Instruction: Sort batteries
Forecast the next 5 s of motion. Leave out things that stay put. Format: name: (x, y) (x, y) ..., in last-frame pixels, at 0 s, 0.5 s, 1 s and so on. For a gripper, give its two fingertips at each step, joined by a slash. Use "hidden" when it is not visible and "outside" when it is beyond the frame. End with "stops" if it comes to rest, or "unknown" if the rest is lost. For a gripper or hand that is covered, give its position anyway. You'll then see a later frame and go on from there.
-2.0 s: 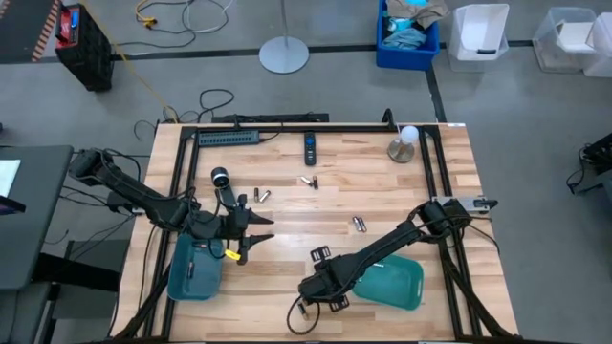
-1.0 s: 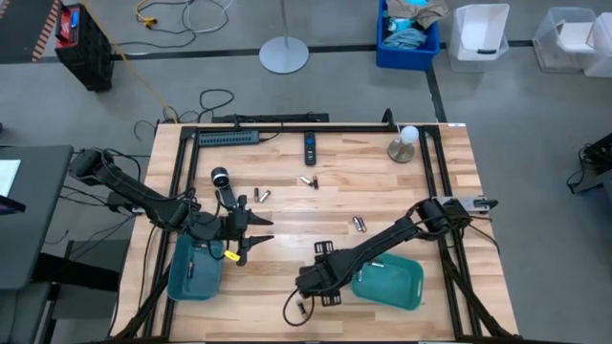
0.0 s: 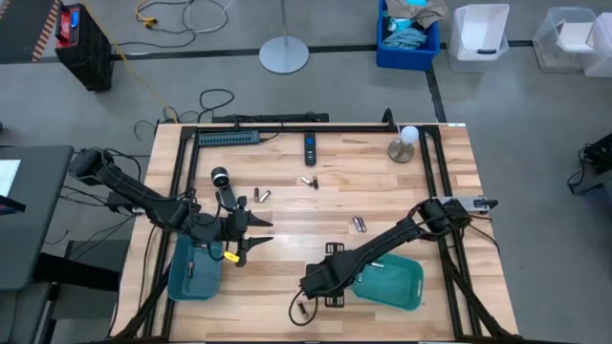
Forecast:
robot's left gripper: (273, 225)/(273, 237) (273, 225)/(273, 237) (273, 225)/(273, 237) (273, 225)/(273, 237) (273, 225)/(273, 237) (274, 221)/(274, 233) (281, 189)/(283, 199) (289, 189)/(292, 198) (280, 182)/(284, 190) (268, 183)/(273, 193) (267, 181)/(272, 191)
robot's right gripper: (332, 282)/(332, 268) (328, 278)/(328, 273) (327, 277)/(328, 273) (317, 273)/(317, 269) (300, 252)/(300, 248) (319, 237)/(320, 234) (366, 252)/(366, 248) (379, 261)/(379, 253) (373, 251)/(373, 238) (362, 236)/(365, 223) (344, 224)/(348, 212)

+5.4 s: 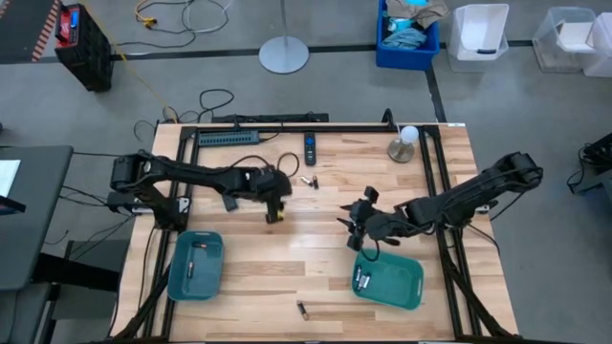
robot's left gripper: (284, 192)/(286, 203) (294, 252)/(285, 263) (305, 278)/(297, 289) (306, 298)/(297, 310) (311, 307)/(301, 320) (310, 307)/(300, 318) (304, 306)/(301, 309) (307, 301)/(305, 304) (303, 263)/(302, 266) (258, 246)/(258, 249) (208, 246)/(209, 249)
robot's right gripper: (336, 219)/(340, 208) (334, 209)/(339, 198) (338, 207)/(342, 195) (345, 212)/(349, 200) stops

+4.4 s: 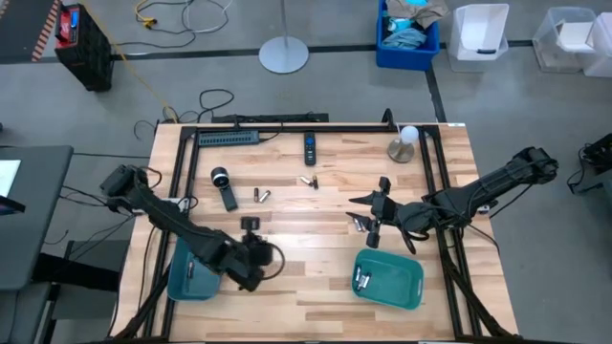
robot's left gripper: (268, 244)/(268, 247) (214, 247)/(215, 250) (198, 242)/(200, 246) (227, 238)/(230, 248) (284, 229)/(284, 240) (289, 215)/(289, 225) (272, 195)/(272, 205) (265, 192)/(266, 202) stops
robot's right gripper: (346, 213)/(349, 200) (346, 213)/(349, 200) (346, 213)/(349, 200) (345, 210)/(349, 199) (321, 205)/(326, 194) (312, 186)/(318, 178) stops

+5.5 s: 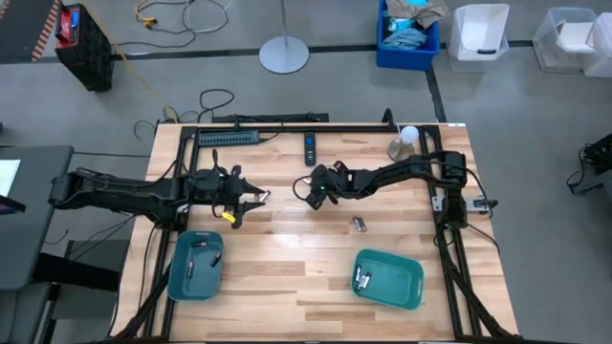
black and copper battery: hidden hidden hidden hidden (305, 176) (292, 198) (260, 218) (223, 236) (205, 245) (203, 247) (199, 248)
silver battery: (309, 183) (311, 183) (305, 184) (299, 189) (296, 191) (295, 191) (298, 188) stops
robot's left gripper: (265, 192)/(266, 203) (265, 192)/(265, 202) (265, 192)/(265, 202) (265, 192)/(265, 202) (264, 192)/(265, 202) (265, 189)/(266, 199) (252, 189)/(251, 200) (238, 191)/(236, 204) (233, 190)/(231, 203) stops
robot's right gripper: (311, 186)/(319, 177) (317, 186)/(322, 179) (319, 185)/(321, 183) (315, 185)/(317, 183) (306, 181)/(307, 179) (295, 202)/(296, 199) (264, 217)/(265, 215) (223, 241)/(223, 238) (211, 249)/(211, 247) (212, 250)/(212, 242) (213, 241)/(212, 229)

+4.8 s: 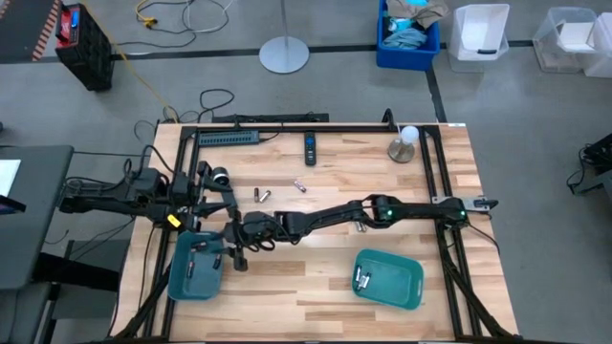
silver battery: (300, 185) (300, 185) (300, 185) (300, 185) (300, 185) (300, 185) (300, 185) (299, 185) (323, 211) (346, 238) (361, 252)
robot's left gripper: (233, 191)/(231, 203) (234, 195)/(231, 207) (252, 192)/(252, 203) (289, 186)/(289, 196) (302, 180)/(301, 190) (302, 180)/(300, 189) (301, 184)/(299, 193) (299, 188)/(299, 190) (319, 196)/(319, 198) (349, 234)/(347, 236) (368, 264)/(366, 266)
robot's right gripper: (211, 251)/(210, 238) (228, 224)/(229, 214) (290, 190)/(293, 182) (333, 175)/(338, 167) (342, 177)/(347, 169) (342, 178)/(347, 170) (342, 178)/(347, 170) (342, 178)/(347, 170) (350, 180)/(355, 171) (373, 183)/(380, 175) (373, 184)/(380, 175)

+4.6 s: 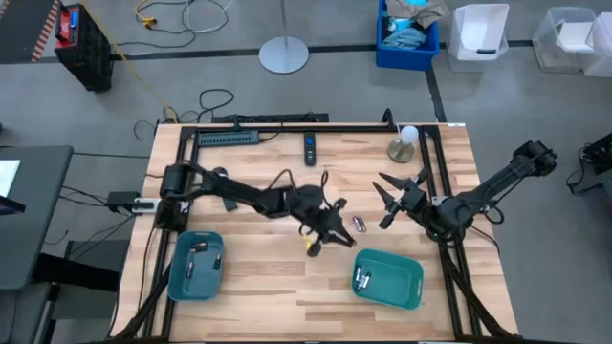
silver battery: (351, 243) (363, 254) (375, 265) stops
robot's left gripper: (352, 242)/(351, 244) (370, 269)/(369, 271) (372, 264)/(367, 274) (326, 219)/(326, 220) (270, 189)/(270, 189) (264, 177)/(265, 182) (247, 169)/(249, 174) (241, 168)/(243, 173) (235, 166)/(237, 171) stops
robot's right gripper: (373, 182)/(380, 174) (373, 184)/(380, 175) (373, 184)/(380, 175) (367, 184)/(374, 175) (309, 183)/(314, 174) (279, 196)/(280, 187) (267, 207)/(266, 199) (262, 208)/(259, 196) (268, 201)/(266, 189) (268, 204)/(267, 197) (268, 210)/(267, 207)

